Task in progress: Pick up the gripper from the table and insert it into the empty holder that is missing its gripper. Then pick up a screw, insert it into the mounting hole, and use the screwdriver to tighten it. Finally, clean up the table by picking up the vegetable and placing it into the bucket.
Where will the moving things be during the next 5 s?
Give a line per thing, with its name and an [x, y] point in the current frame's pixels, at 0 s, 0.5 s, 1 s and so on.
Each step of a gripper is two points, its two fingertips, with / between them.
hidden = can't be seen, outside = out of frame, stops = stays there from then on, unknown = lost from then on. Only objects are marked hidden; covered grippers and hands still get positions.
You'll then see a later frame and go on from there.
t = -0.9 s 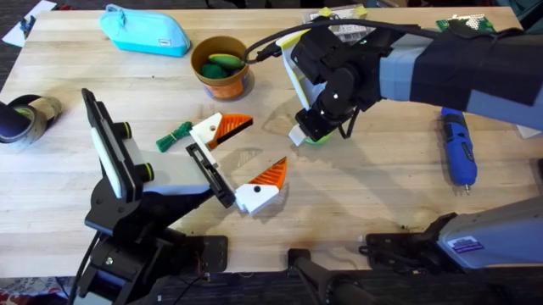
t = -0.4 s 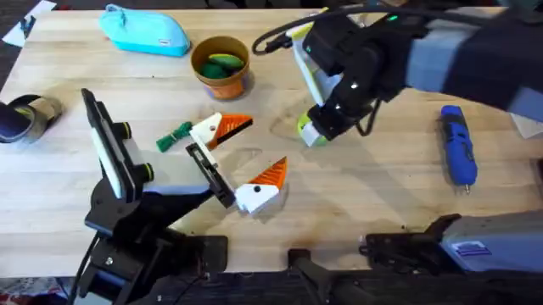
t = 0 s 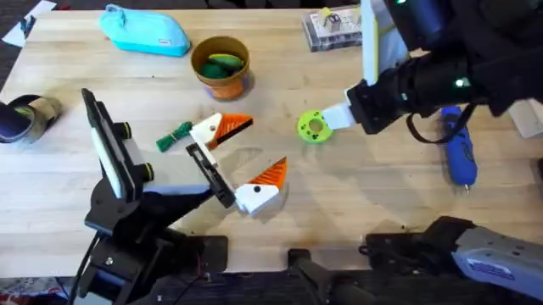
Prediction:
robot's left gripper: [255, 123]/[286, 159] [255, 123]/[286, 159] [255, 123]/[286, 159] [255, 123]/[286, 159] [255, 123]/[286, 159] [255, 123]/[286, 159] [255, 123]/[286, 159] [263, 130]/[291, 170] [270, 137]/[294, 181] stops
robot's right gripper: [331, 115]/[348, 104] [310, 139]/[323, 130] [307, 138]/[318, 130] [311, 139]/[317, 135] [313, 139]/[316, 136] [317, 138]/[317, 138] [311, 96]/[311, 96] [245, 101]/[245, 101] [226, 123]/[226, 123] [230, 134]/[230, 134] [229, 137]/[229, 137]

